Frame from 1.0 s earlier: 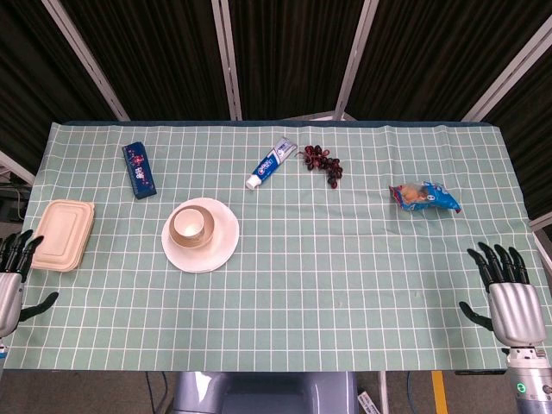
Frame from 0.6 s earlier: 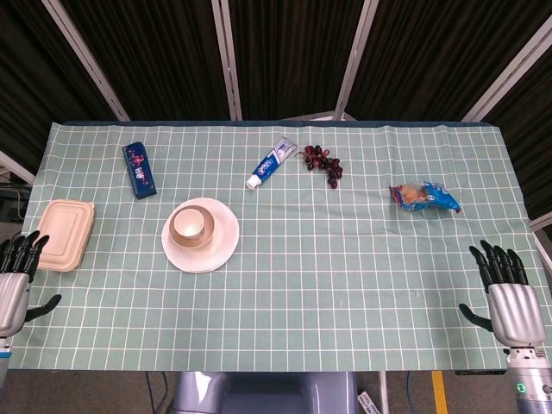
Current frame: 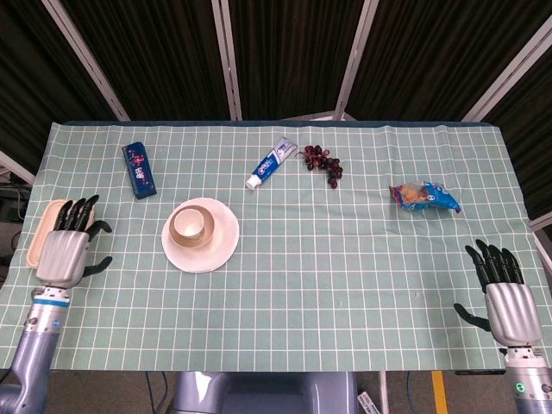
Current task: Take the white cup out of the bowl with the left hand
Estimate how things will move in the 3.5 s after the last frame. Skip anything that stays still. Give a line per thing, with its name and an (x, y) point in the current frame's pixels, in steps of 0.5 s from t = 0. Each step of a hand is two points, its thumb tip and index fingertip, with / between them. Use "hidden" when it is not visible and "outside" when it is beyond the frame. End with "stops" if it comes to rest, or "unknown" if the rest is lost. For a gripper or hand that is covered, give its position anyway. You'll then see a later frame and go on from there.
white cup: (189, 223) (189, 223) (189, 223) (194, 223) (213, 249) (220, 282) (222, 285) (217, 285)
left hand: (110, 258)/(110, 230) (154, 235)/(154, 223) (179, 239)/(182, 223) (185, 240)/(187, 230) (201, 264)/(204, 258) (208, 294)/(211, 290) (209, 295)/(217, 284) (200, 288)/(223, 249)
right hand: (455, 304)/(467, 247) (457, 304)/(472, 245) (459, 302)/(476, 242) (461, 301)/(480, 242) (461, 301)/(481, 241) (465, 300)/(486, 240) (467, 299)/(490, 240) (468, 298)/(492, 239)

